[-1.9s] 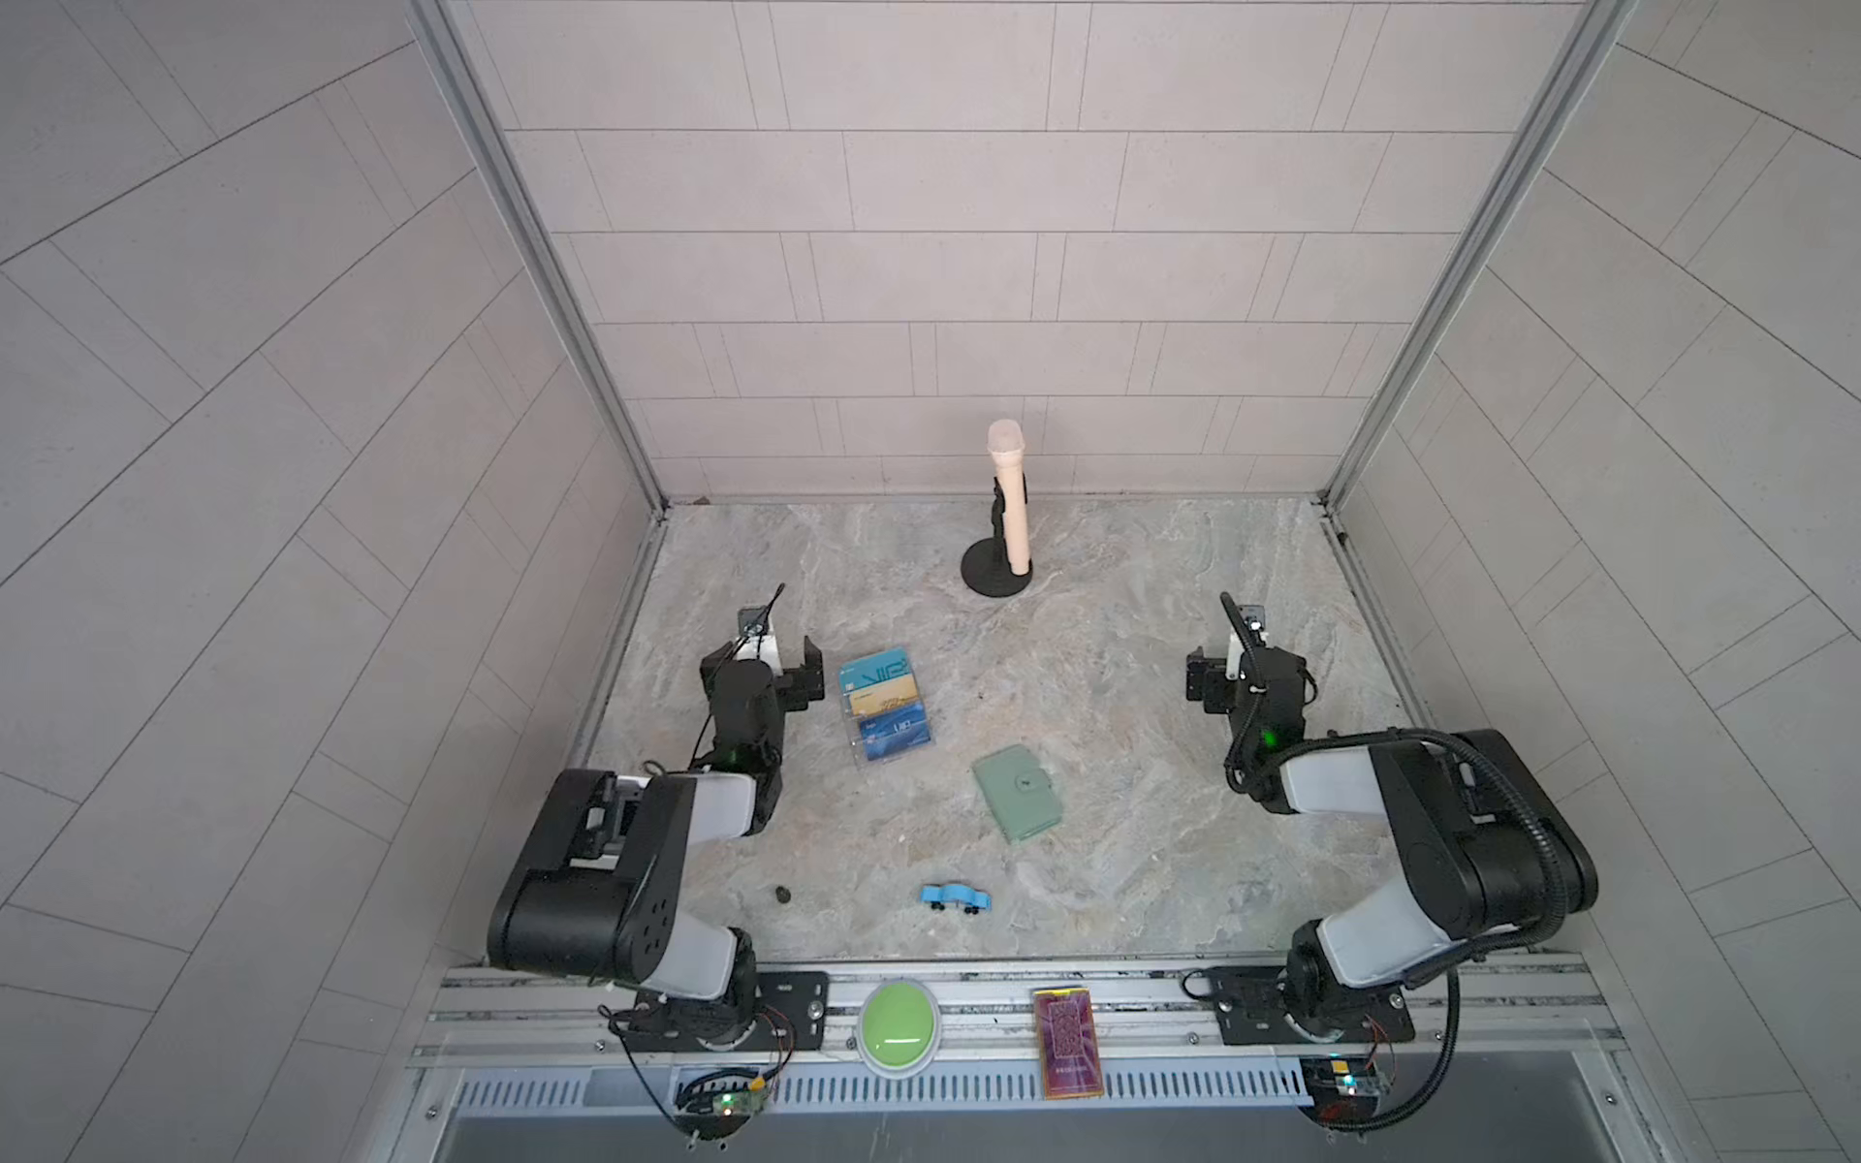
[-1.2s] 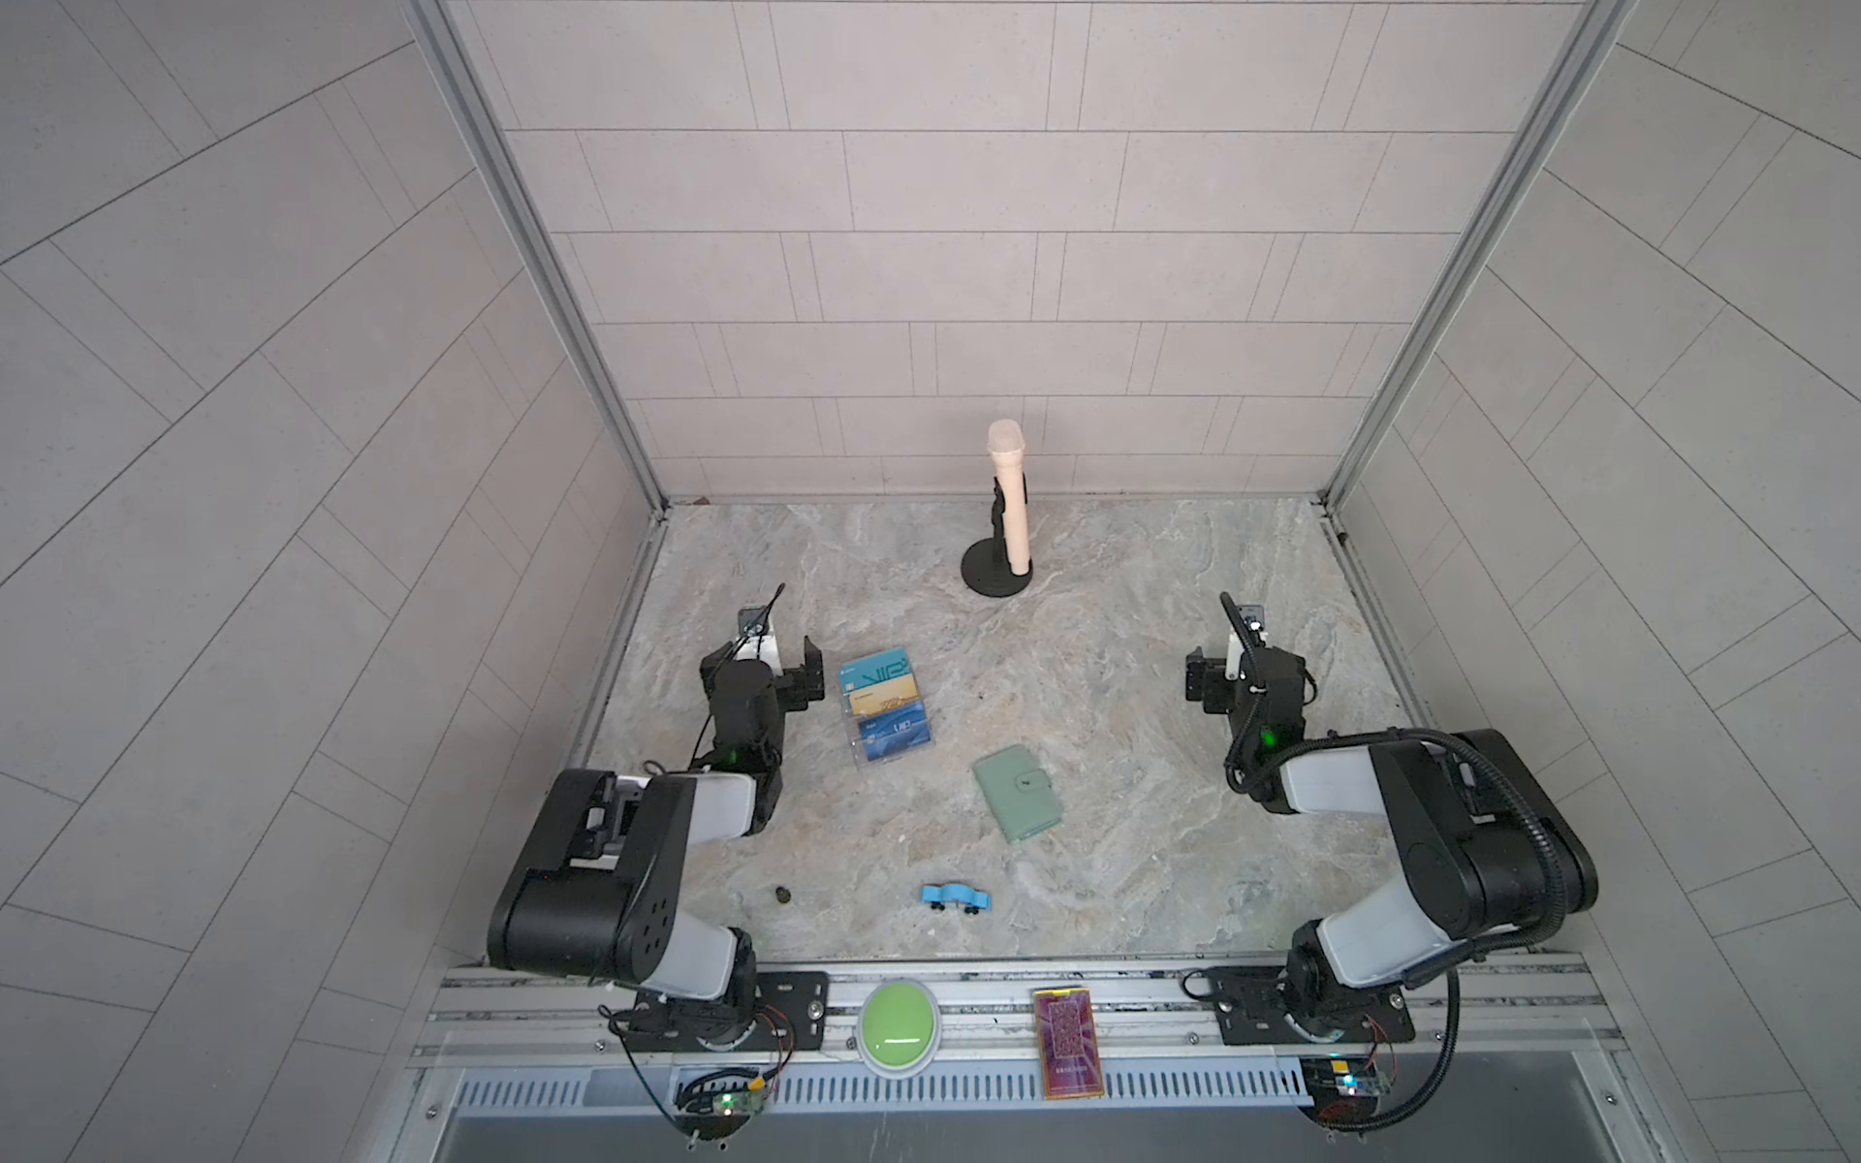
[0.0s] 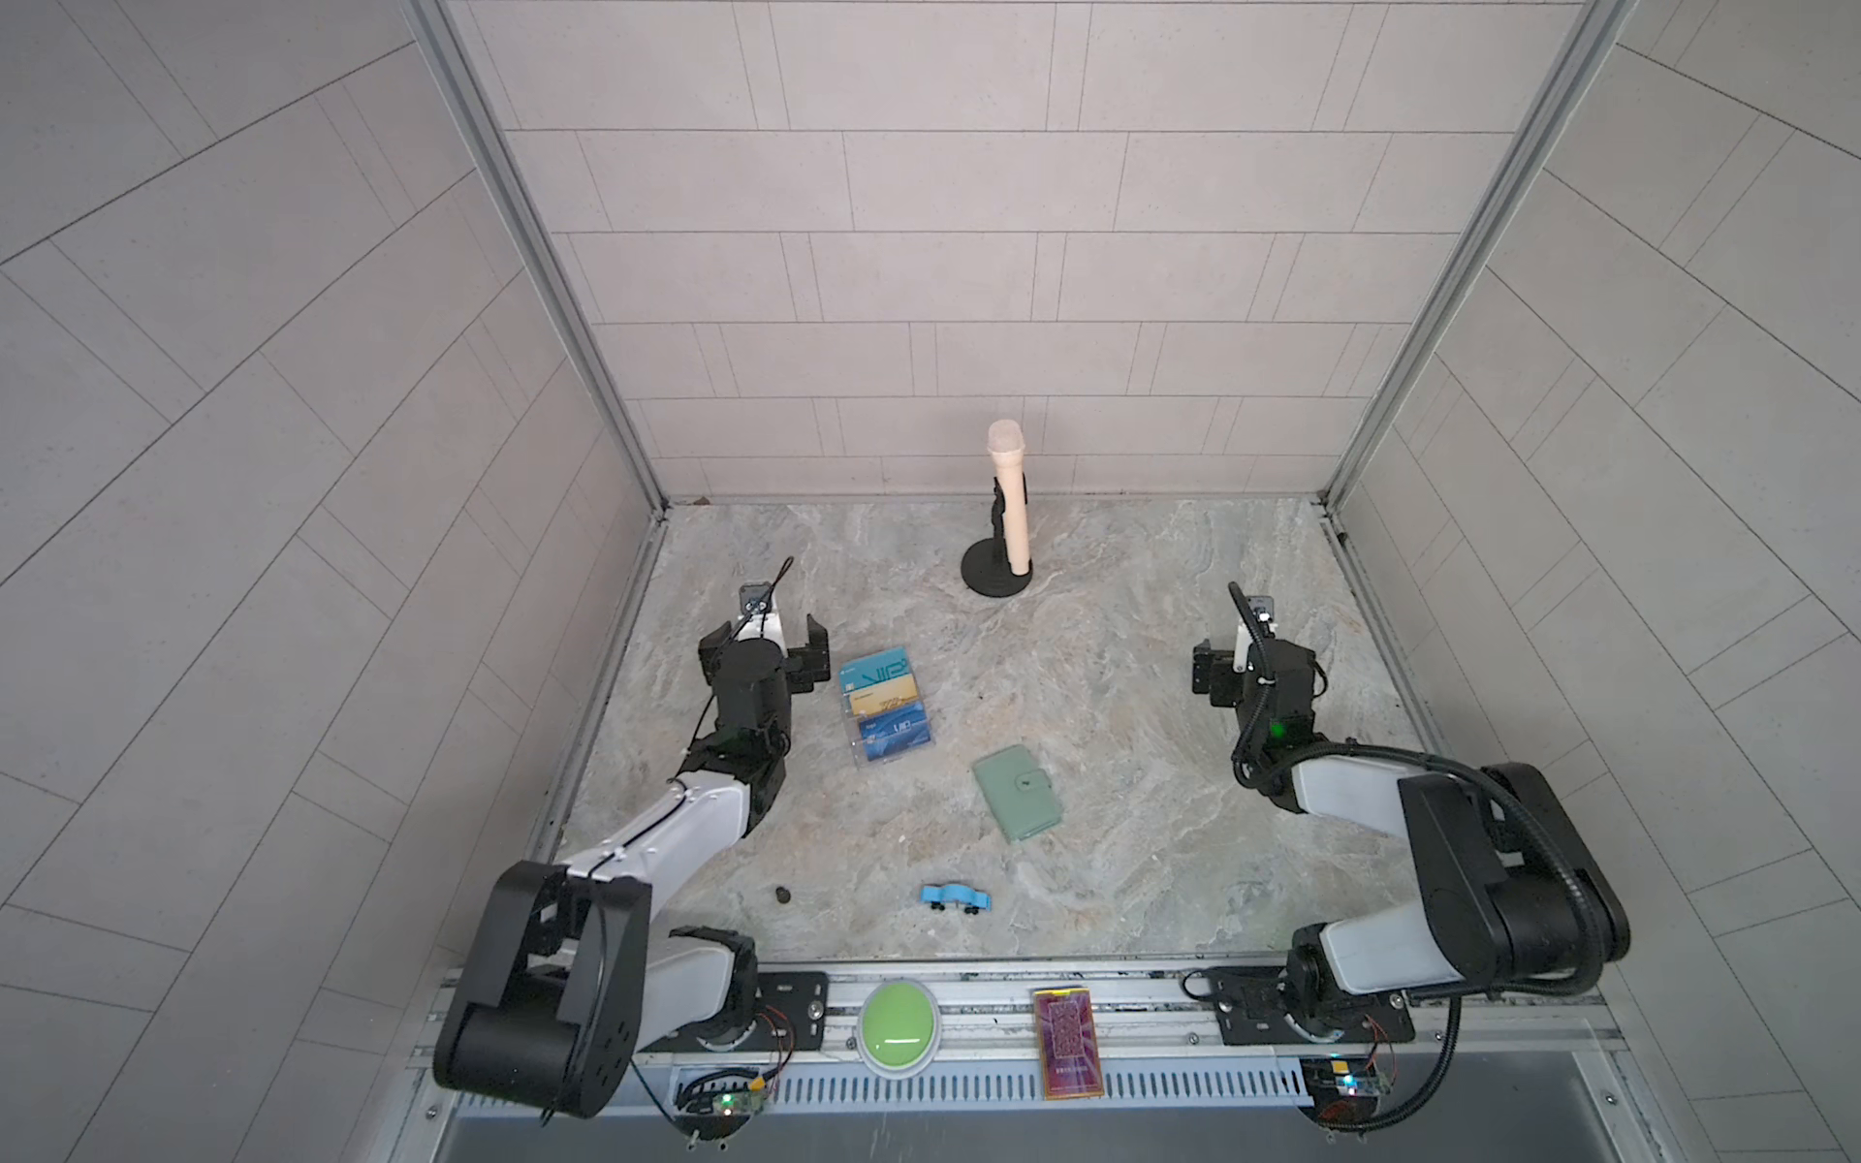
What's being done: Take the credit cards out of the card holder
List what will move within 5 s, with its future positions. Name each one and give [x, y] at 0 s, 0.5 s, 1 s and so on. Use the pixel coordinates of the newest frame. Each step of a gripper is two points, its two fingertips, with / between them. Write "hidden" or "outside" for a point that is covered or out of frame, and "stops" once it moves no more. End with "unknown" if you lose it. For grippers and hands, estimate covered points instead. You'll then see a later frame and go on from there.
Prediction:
left gripper: [715, 631]/[814, 619] [715, 640]/[820, 631] [898, 733]/[904, 698] [945, 785]/[960, 759] [984, 809]/[993, 790] [1001, 802]/[1012, 787] [1008, 795]/[1017, 783] [1009, 794]/[1016, 784] [1009, 794]/[1015, 785] [1009, 791]/[1014, 782] [1006, 775]/[1010, 766]
right gripper: [1300, 654]/[1204, 643] [1297, 613]/[1207, 602] [1157, 672]/[1143, 640] [1085, 747]/[1067, 727] [1060, 791]/[1048, 775] [1044, 804]/[1035, 792] [1029, 803]/[1023, 791] [1025, 799]/[1019, 789] [1031, 785]/[1025, 775] [1038, 765]/[1032, 753] [1025, 750]/[1018, 737]

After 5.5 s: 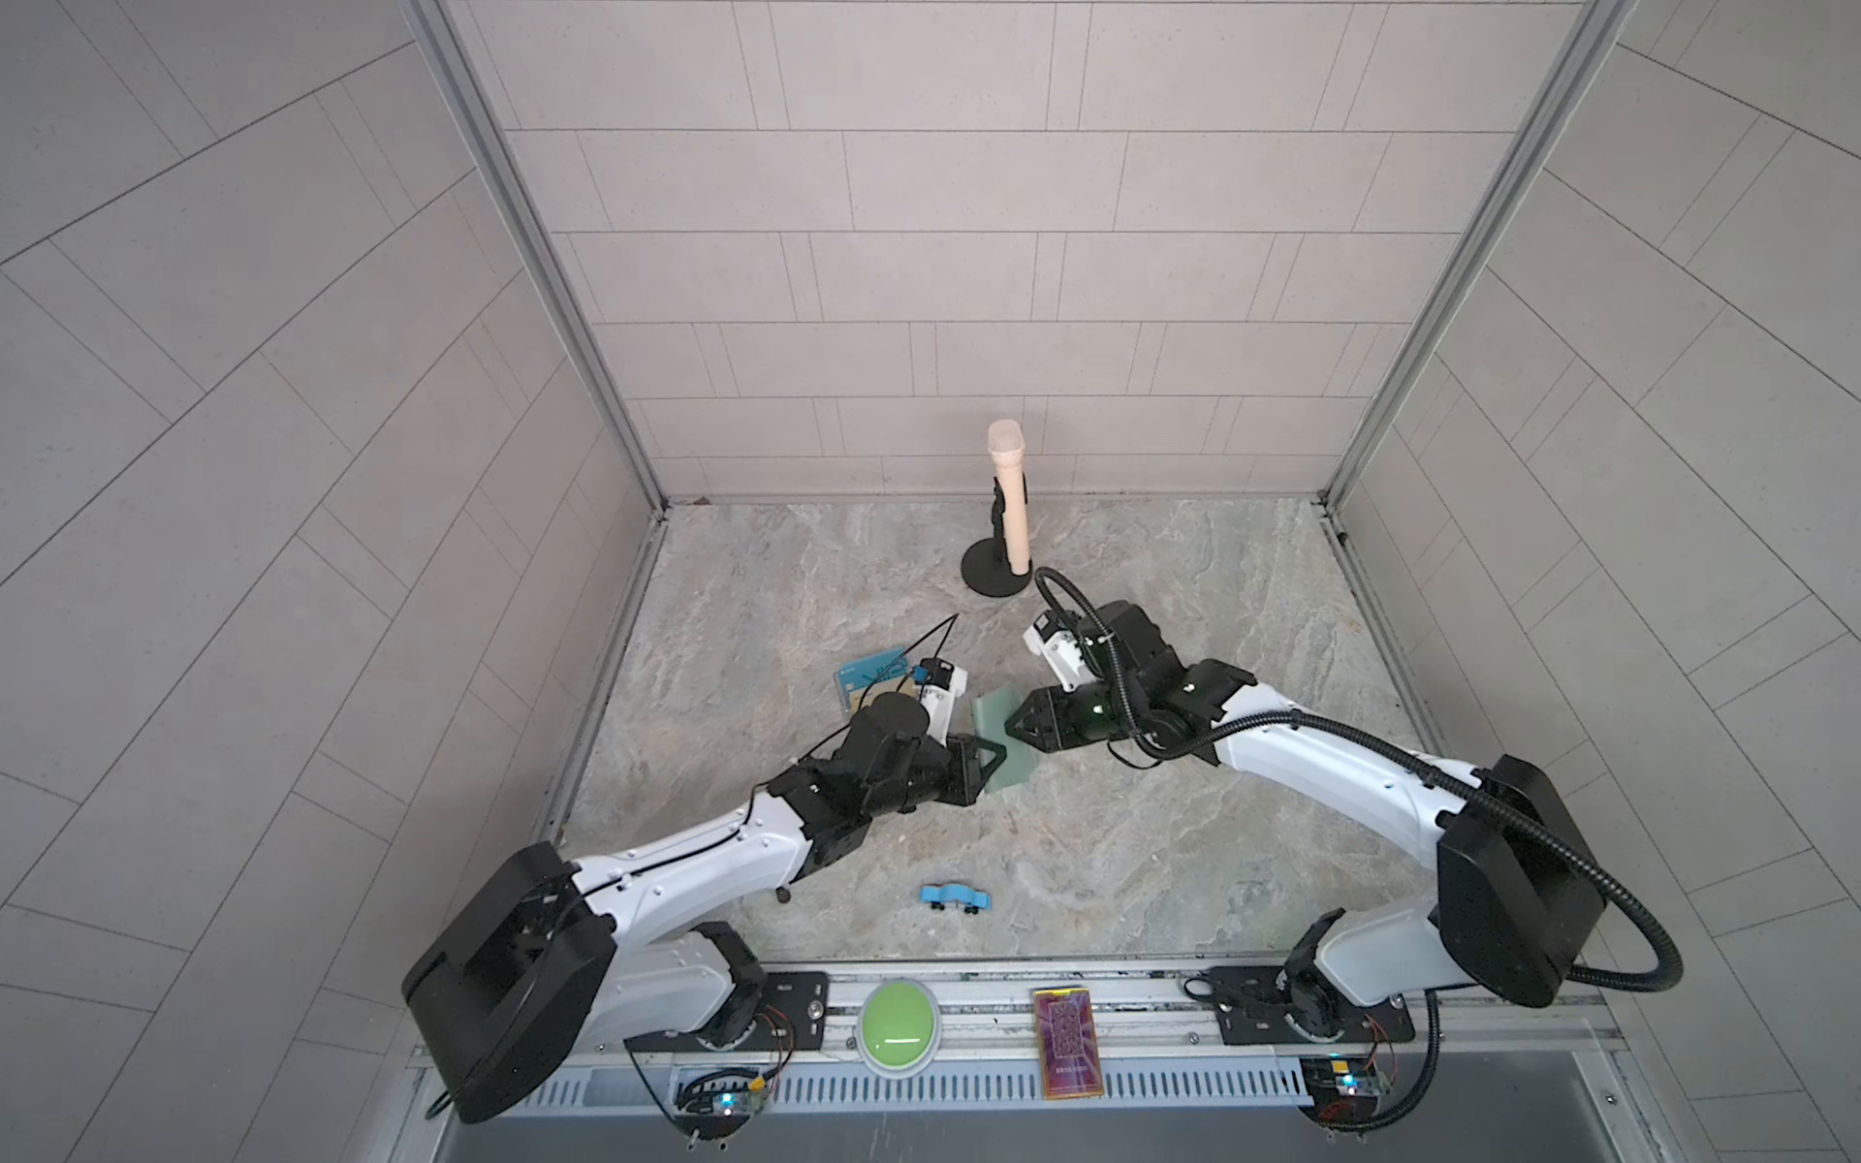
green card holder: [1003, 739] [1000, 739] [992, 739] [986, 735] [983, 730] [990, 718] [1003, 701] [1005, 687] stops
left gripper: [1003, 759]/[1006, 750] [1000, 756]/[1003, 747] [995, 756]/[997, 747] [989, 750]/[991, 741] [986, 747]/[989, 739] [991, 736]/[993, 729] [1000, 721]/[1000, 715] [1002, 709]/[1002, 703] stops
right gripper: [1012, 736]/[1003, 721] [1009, 730]/[1003, 718] [1009, 730]/[1003, 721] [1019, 724]/[1013, 717] [1035, 721]/[1029, 715] [1046, 709]/[1039, 701] [1050, 692]/[1041, 680] [1054, 698]/[1049, 688] [1050, 718]/[1050, 704] [1038, 707]/[1038, 695] [1050, 675]/[1047, 666]

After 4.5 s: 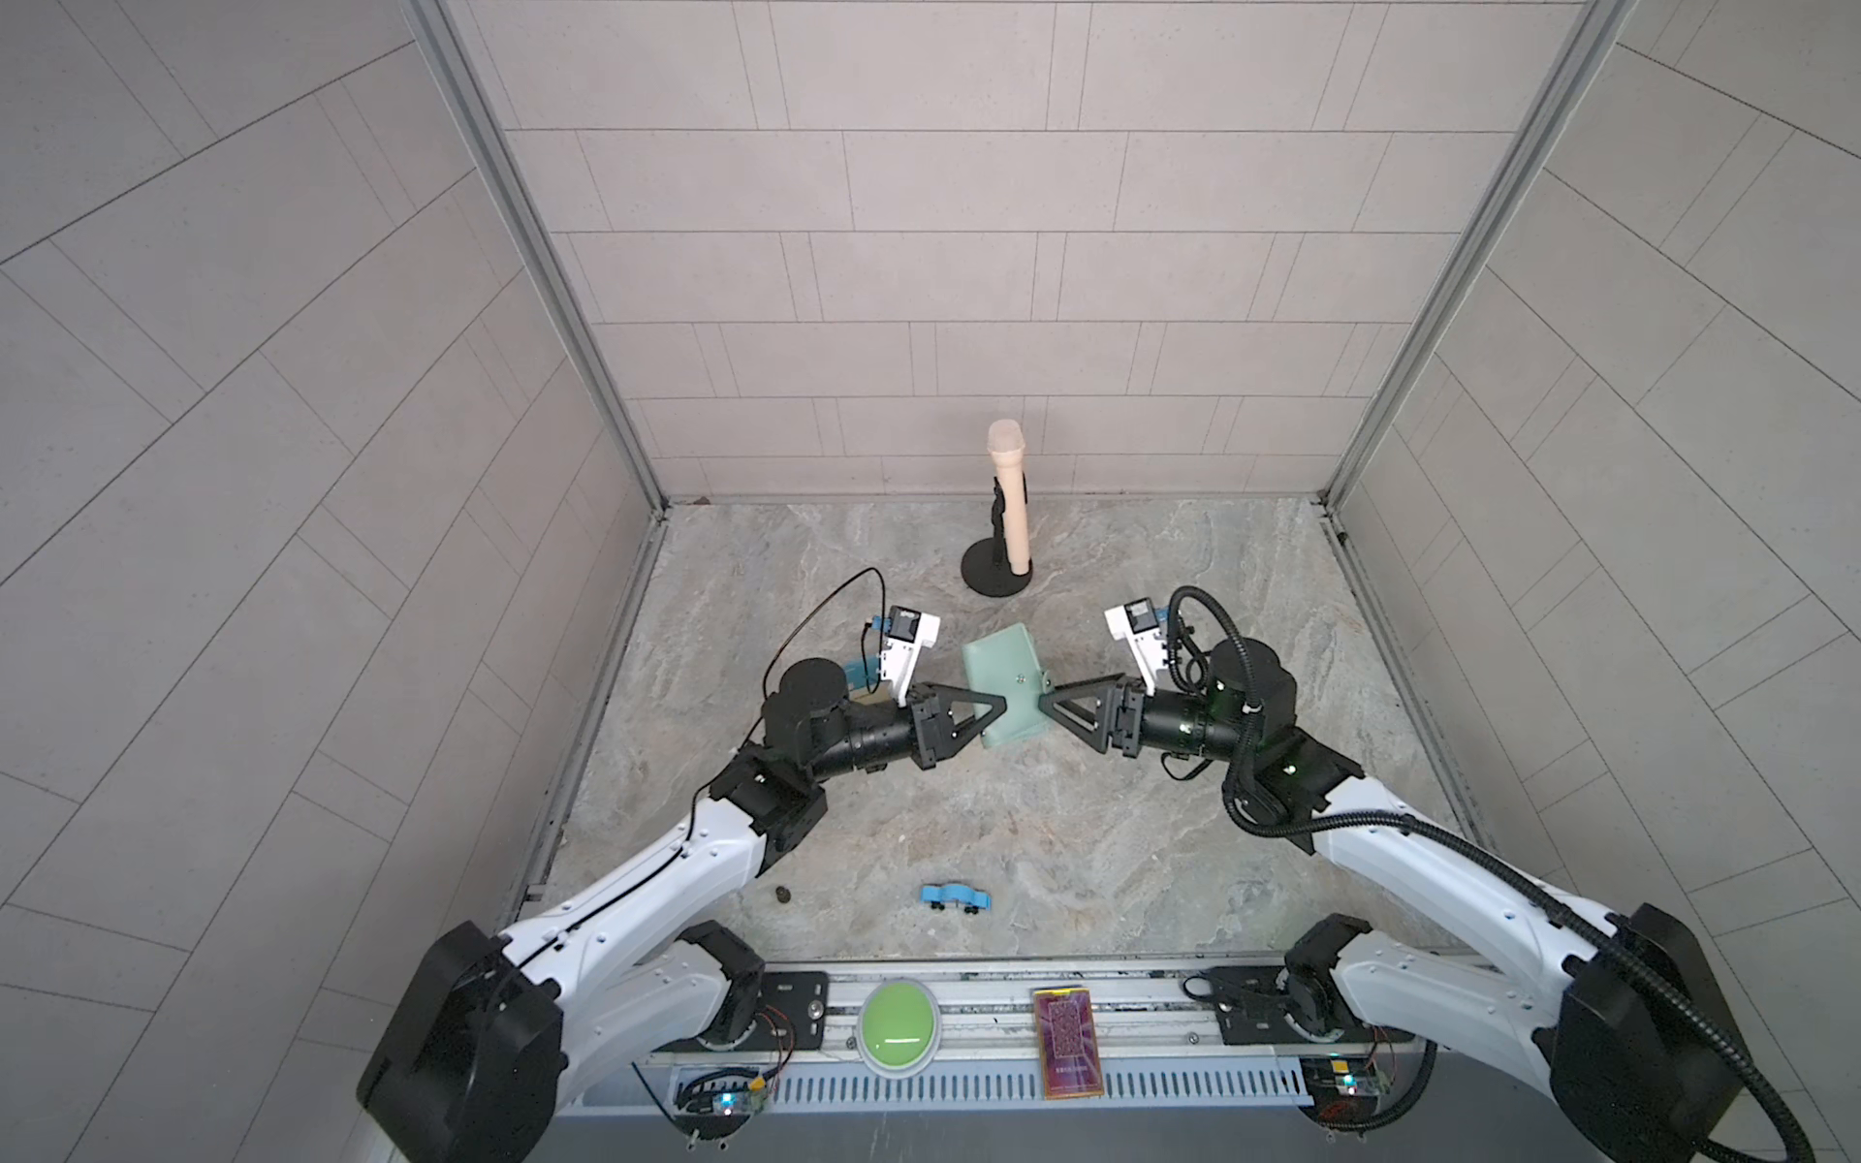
green card holder: [1006, 683] [1006, 683] [1010, 685] [1015, 686] [1012, 686] [1012, 724] [1032, 735] [1042, 753] [1049, 769] [1043, 777] [1038, 785]
left gripper: [1006, 704]/[1006, 698] [1006, 704]/[1006, 698] [1009, 705]/[1009, 699] [1012, 706]/[1012, 701] [1012, 707]/[1012, 701] [1009, 715]/[1009, 706] [1005, 735]/[1006, 726] [1002, 753]/[1006, 744] [998, 771]/[1004, 762] [986, 788]/[991, 778] [973, 804]/[979, 793]
right gripper: [1038, 707]/[1038, 695] [1050, 675]/[1047, 666] [1051, 677]/[1048, 667] [1052, 680]/[1050, 669] [1053, 686]/[1050, 669] [1036, 708]/[1036, 699] [1057, 715]/[1056, 708] [1074, 730]/[1070, 720] [1088, 746]/[1082, 732] [1089, 768]/[1084, 746] [1090, 791]/[1087, 759]

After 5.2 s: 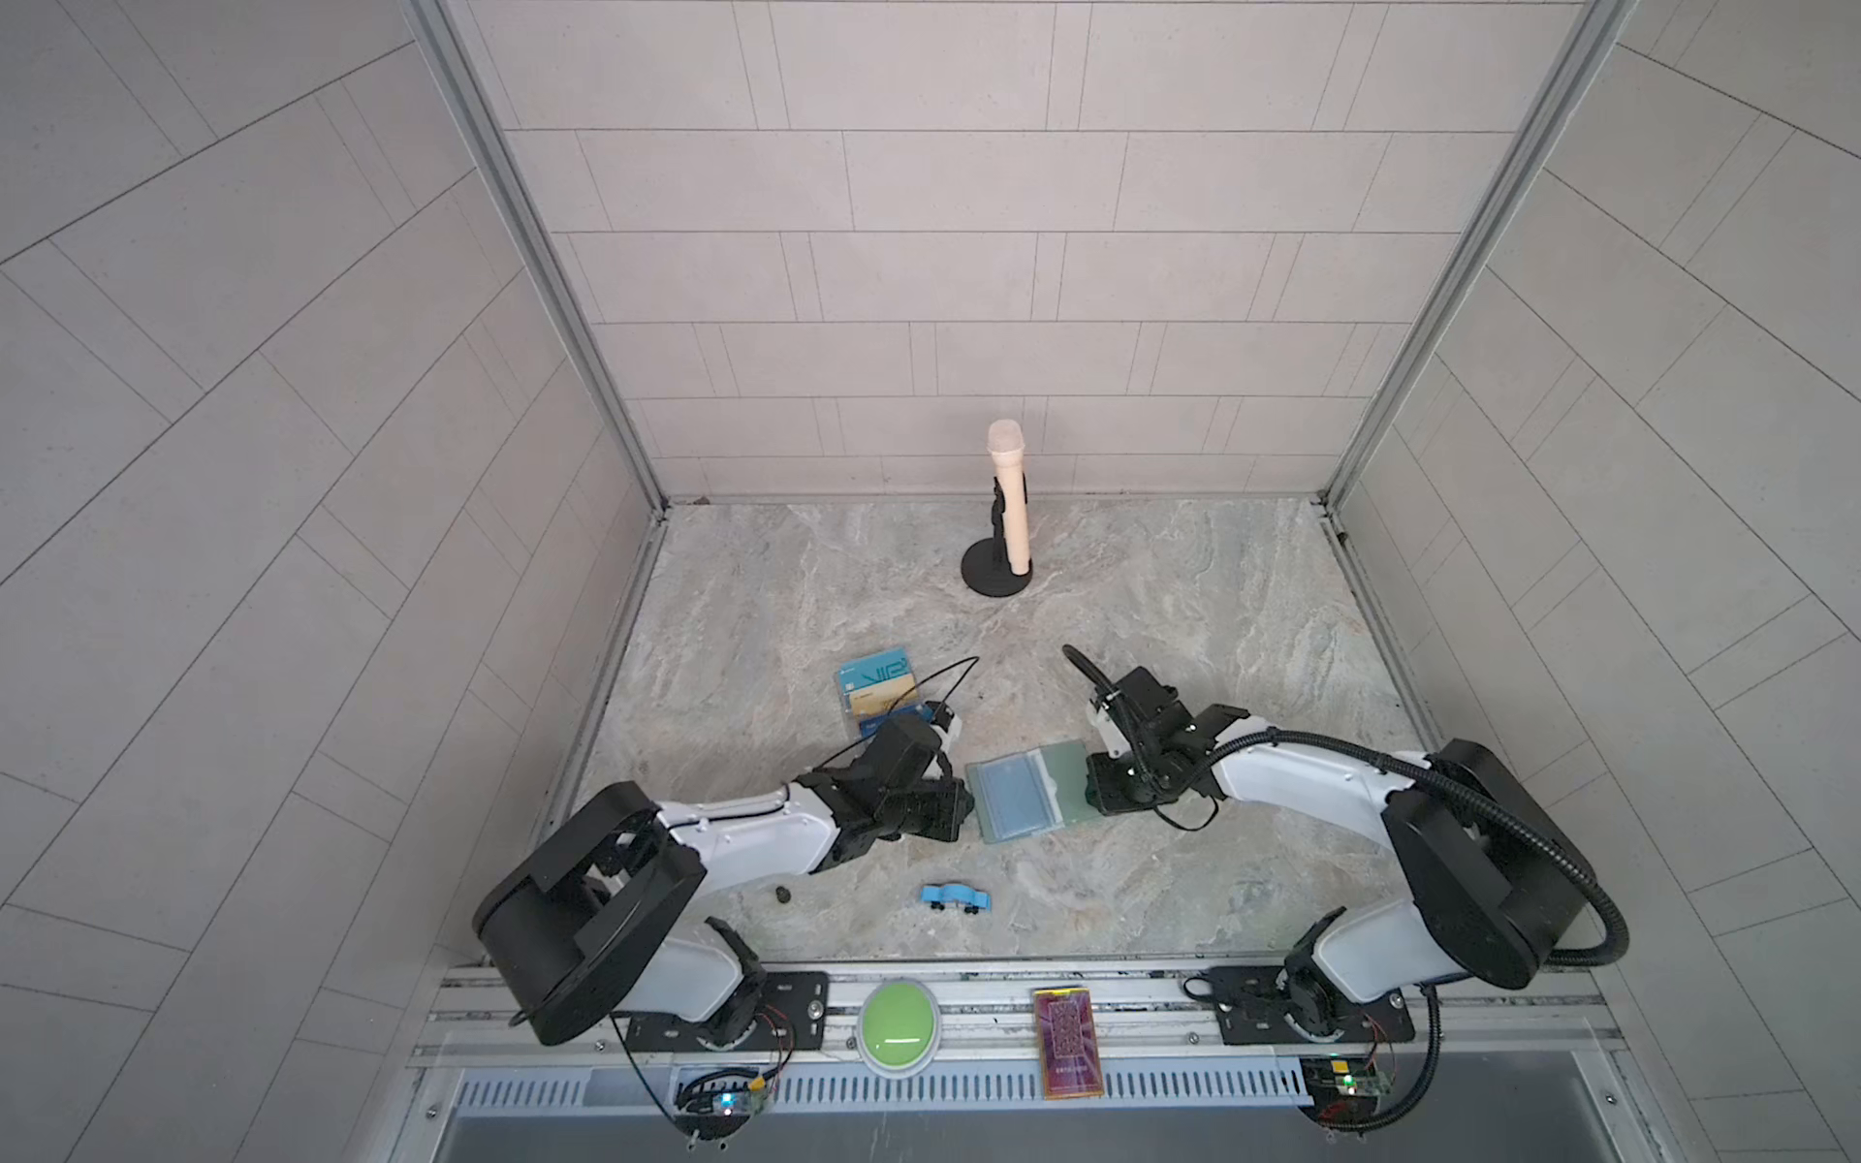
right gripper: [1090, 800]/[1088, 765] [1060, 800]/[1053, 762] [1021, 792]/[1011, 768] [985, 809]/[971, 783] [982, 811]/[971, 785] [982, 811]/[970, 784] [997, 808]/[981, 773] [1015, 788]/[992, 747] [1026, 780]/[1007, 753] [1025, 783]/[1017, 770] [1005, 787]/[1003, 779]

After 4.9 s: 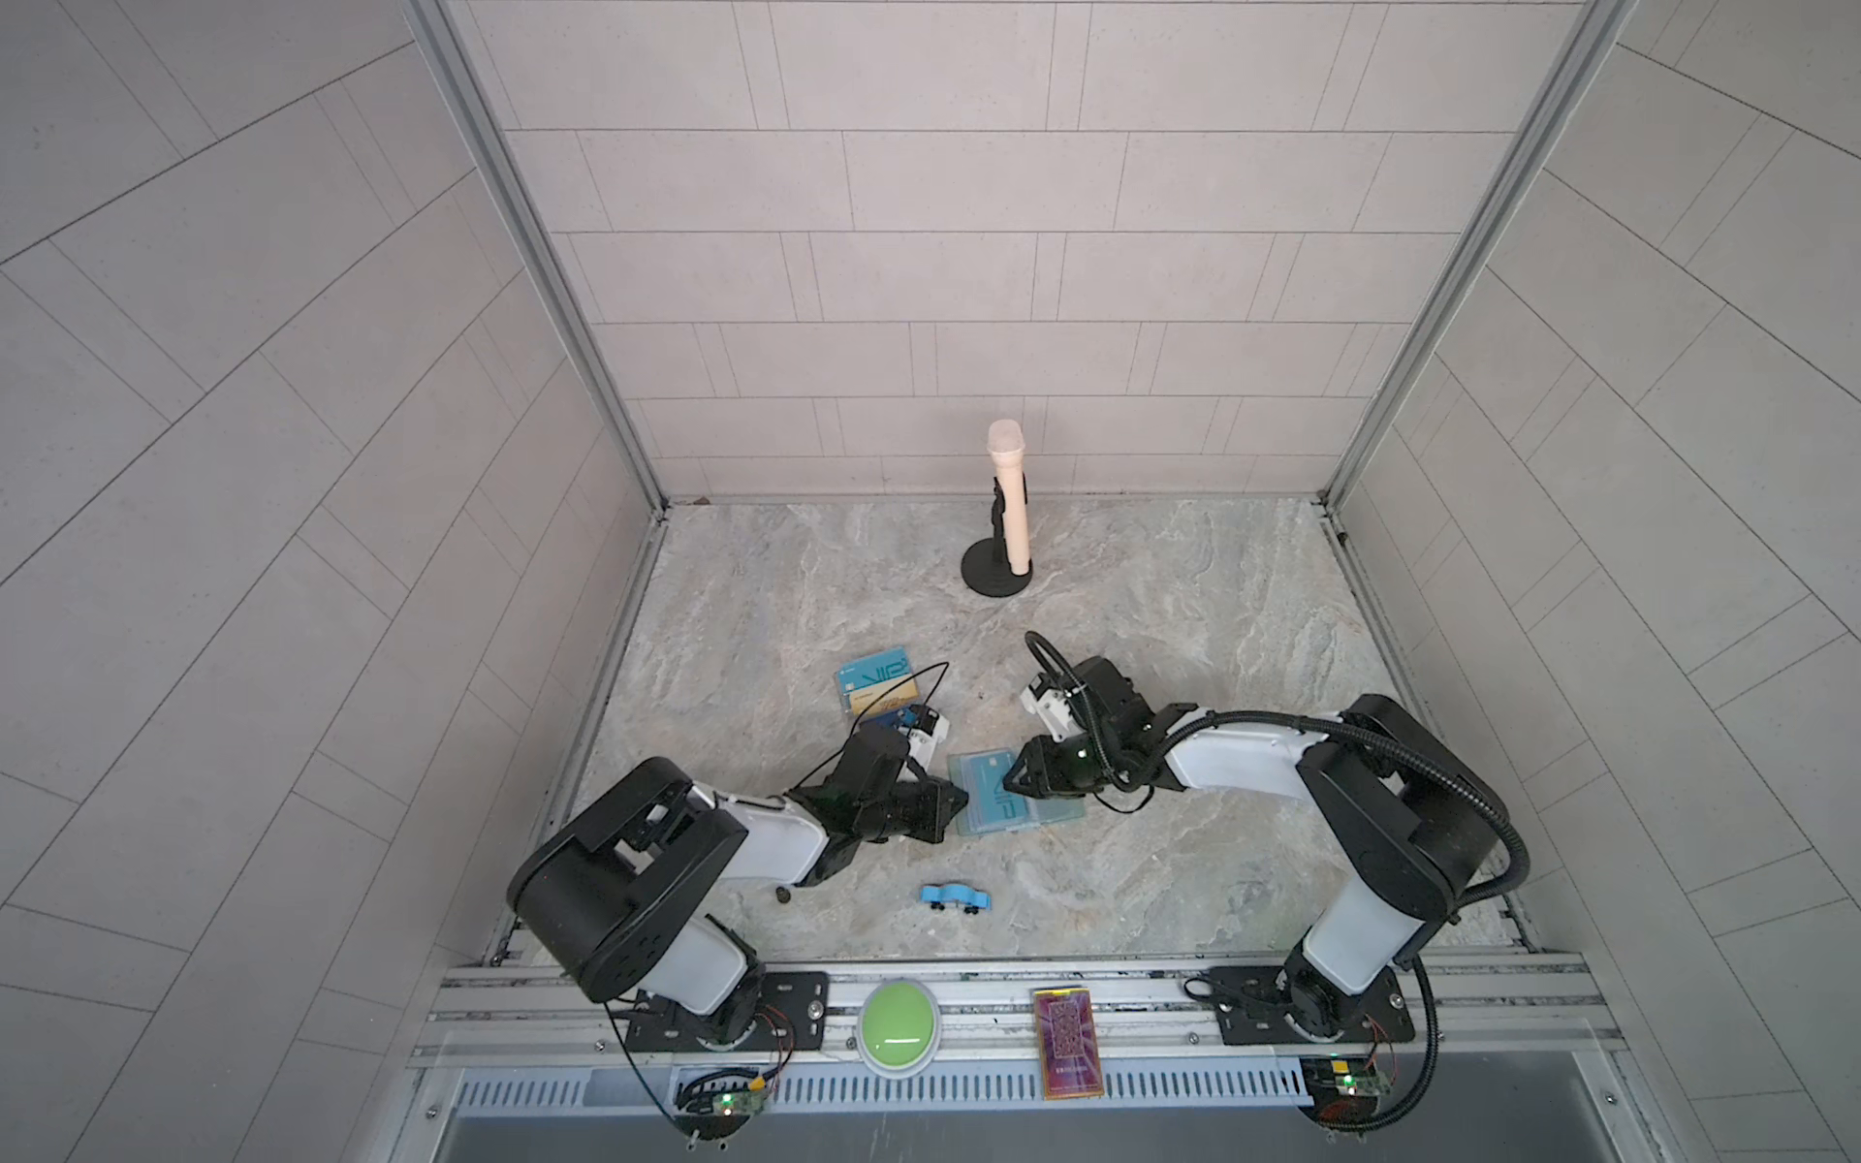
teal credit card: [992, 791] [992, 791] [992, 788] [992, 785] [992, 788] [992, 788] [990, 788] [994, 787] [1002, 784] [1018, 773] [1039, 752]
right gripper: [1006, 788]/[1003, 779] [1003, 782]/[1000, 776] [1000, 779]/[997, 773] [997, 776]/[995, 770] [997, 784]/[995, 778] [997, 785]/[995, 779] [993, 789]/[990, 782] [989, 791]/[986, 783] [997, 784]/[994, 778] [1012, 778]/[1009, 769] [1038, 758]/[1035, 751]

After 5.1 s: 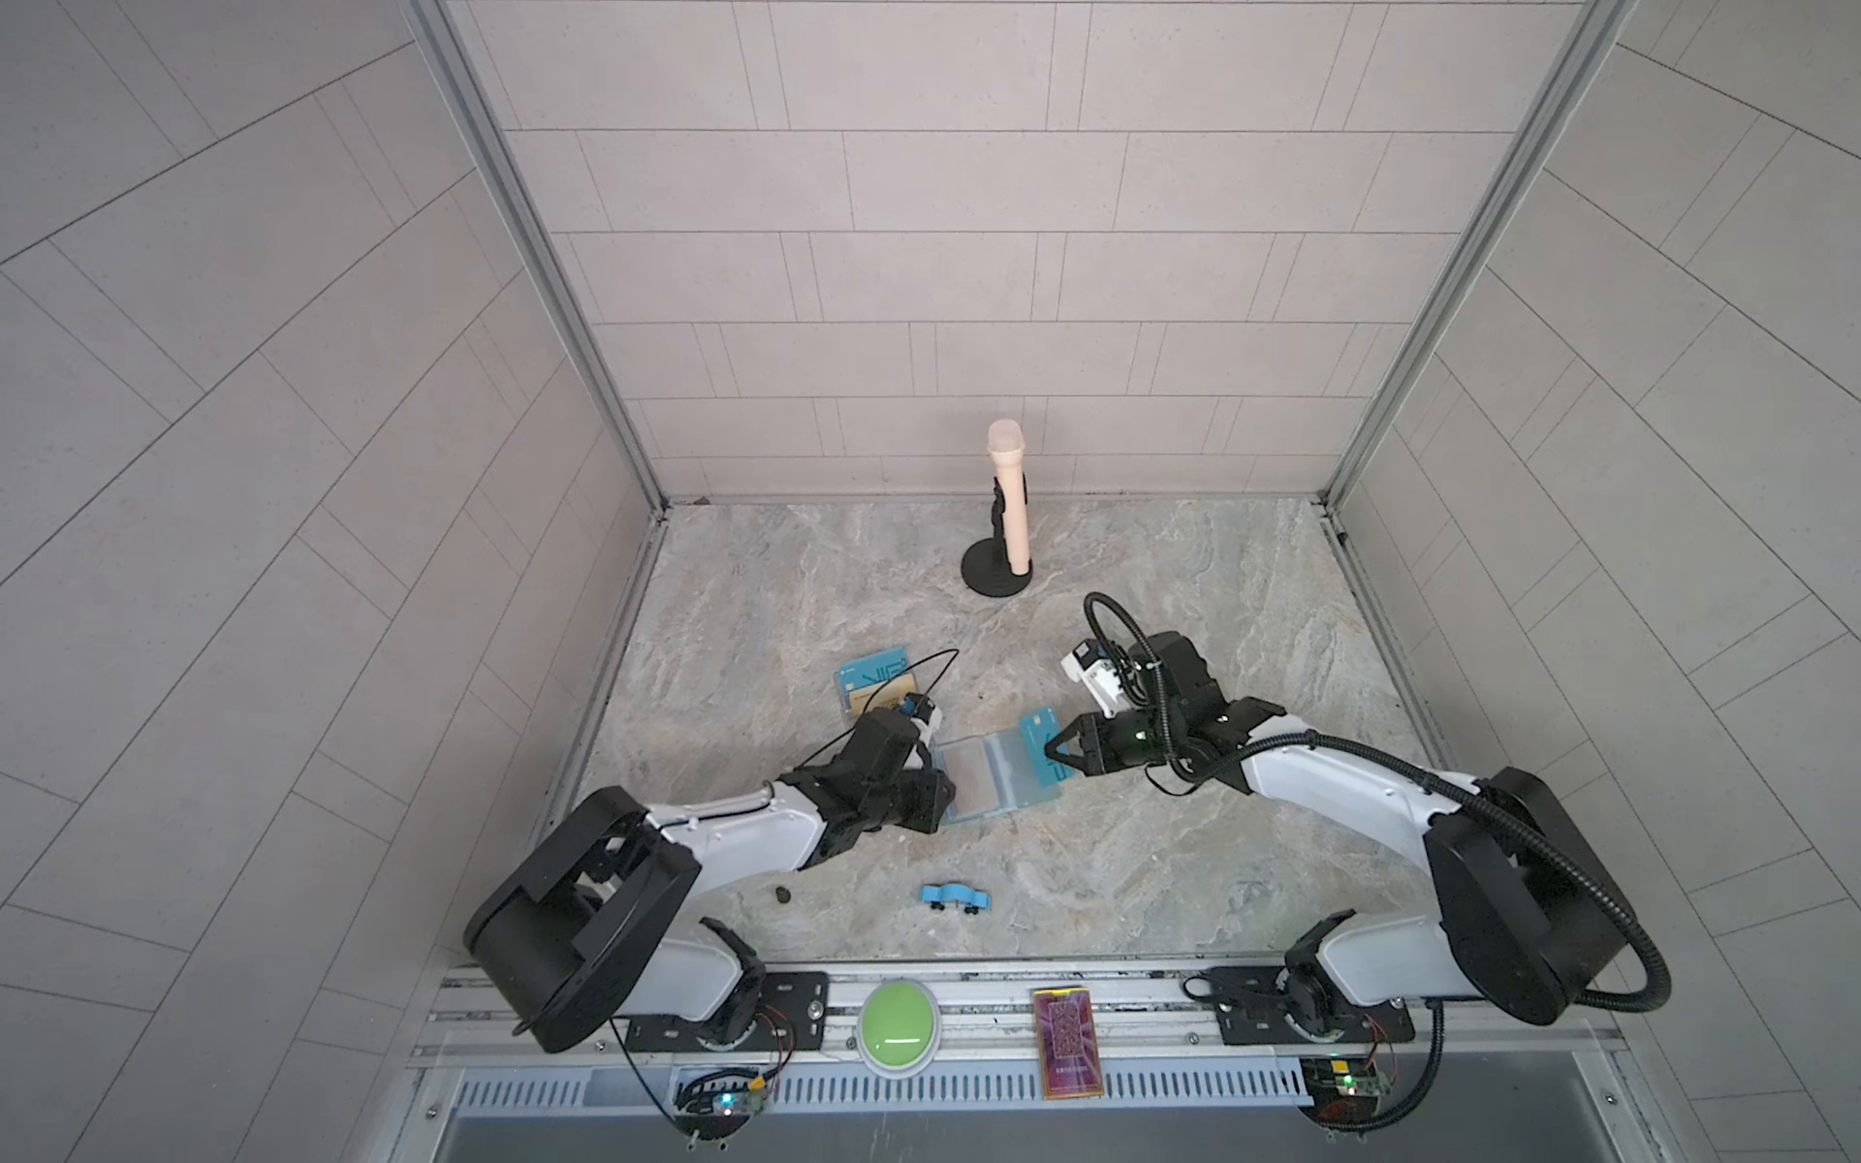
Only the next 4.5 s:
teal credit card: [1044, 747] [1041, 736] [1024, 733] [1011, 745] [1004, 739] [993, 690] [988, 652] [992, 645] [994, 673] [994, 730]
left gripper: [948, 802]/[954, 785] [954, 773]/[977, 741] [994, 755]/[1003, 741] [1004, 750]/[1009, 739] [992, 731]/[995, 723] [979, 690]/[982, 681] [971, 655]/[972, 648] [976, 654]/[976, 645] [965, 679]/[973, 661] [945, 721]/[965, 704]
right gripper: [1044, 753]/[1041, 747] [1044, 744]/[1041, 736] [1026, 741]/[1026, 733] [1010, 754]/[1010, 747] [1010, 749]/[1011, 737] [1025, 712]/[1029, 693] [1010, 678]/[1011, 666] [997, 665]/[997, 656] [1002, 688]/[1002, 680] [1008, 740]/[1008, 733]

